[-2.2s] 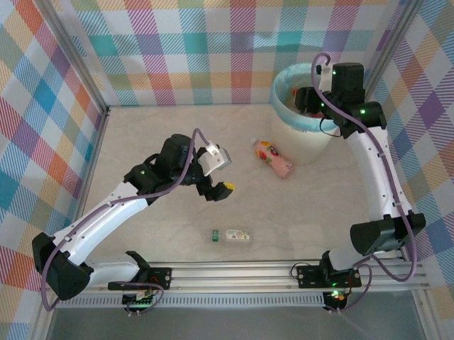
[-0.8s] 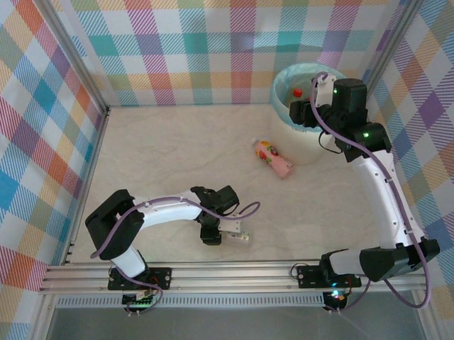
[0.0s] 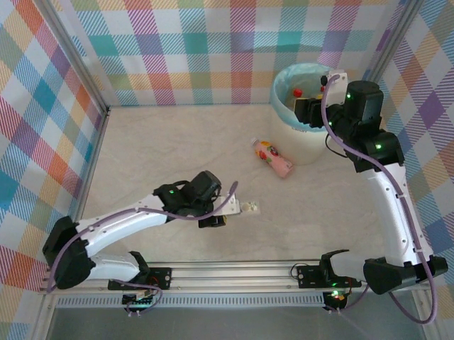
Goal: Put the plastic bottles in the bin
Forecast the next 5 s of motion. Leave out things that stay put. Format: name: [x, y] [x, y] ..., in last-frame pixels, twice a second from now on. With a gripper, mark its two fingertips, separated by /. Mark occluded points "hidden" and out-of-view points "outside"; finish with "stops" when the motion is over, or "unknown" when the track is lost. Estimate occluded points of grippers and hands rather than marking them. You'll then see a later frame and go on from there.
clear bottle with green cap: [240, 209] [224, 140] [220, 133] [218, 129] [225, 122] hidden hidden hidden hidden hidden hidden
robot's left gripper: [223, 208]/[224, 218] [213, 157]/[220, 166] [213, 149]/[221, 157] [213, 147]/[221, 155] [209, 143]/[221, 153] [195, 135]/[216, 151] [191, 137]/[213, 153] [190, 138]/[212, 154] [190, 138]/[212, 154] [192, 138]/[215, 153] [188, 139]/[211, 139]
robot's right gripper: [299, 101]/[317, 97] [265, 111]/[278, 100] [231, 131]/[241, 116] [219, 133]/[227, 122] [219, 127]/[227, 119] [264, 84]/[281, 78] [296, 80]/[313, 70] [311, 90]/[328, 81] [307, 95]/[332, 82] [294, 96]/[316, 87] [260, 111]/[279, 102]

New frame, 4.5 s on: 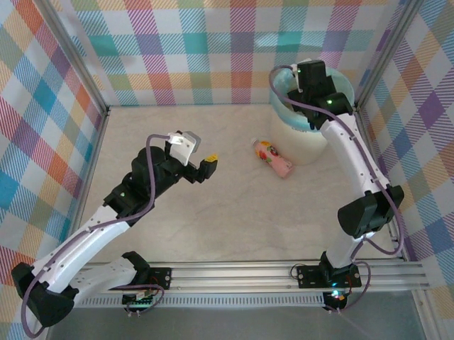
pink bottle with fruit label: [273, 158] [273, 158] [273, 158] [273, 158] [272, 158] [270, 157] [266, 158] [267, 132] [270, 86] [296, 82] [298, 90]
robot's left gripper: [192, 138]/[214, 154] [189, 137]/[213, 139] [184, 153]/[204, 146] [181, 155]/[202, 148] [179, 156]/[200, 149] [179, 157]/[200, 150] [179, 157]/[199, 150] [179, 157]/[200, 150] [177, 156]/[198, 149] [174, 155]/[196, 148] [172, 156]/[194, 149]
robot's right gripper: [300, 95]/[323, 86] [262, 107]/[282, 98] [251, 142]/[269, 133] [252, 156]/[270, 145] [253, 159]/[271, 147] [252, 158]/[269, 146] [248, 161]/[264, 151] [244, 157]/[258, 150] [246, 89]/[265, 82] [281, 63]/[301, 54] [289, 79]/[312, 69]

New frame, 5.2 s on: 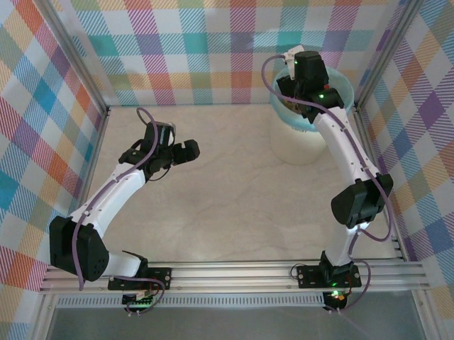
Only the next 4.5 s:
pink bottle with fruit label: [299, 93] [299, 100] stops
robot's left gripper: [172, 155]/[194, 149] [172, 156]/[194, 149] [172, 156]/[194, 150] [147, 138]/[173, 136] [140, 164]/[166, 162] [135, 169]/[161, 166] [139, 170]/[163, 168] [142, 161]/[165, 160] [144, 171]/[167, 169] [147, 166]/[170, 165]
robot's right gripper: [288, 80]/[314, 69] [291, 88]/[310, 81] [291, 93]/[309, 87] [290, 102]/[313, 95] [301, 174]/[324, 168] [296, 187]/[316, 183] [299, 174]/[318, 172] [303, 169]/[322, 168] [301, 166]/[322, 165] [301, 160]/[324, 160]

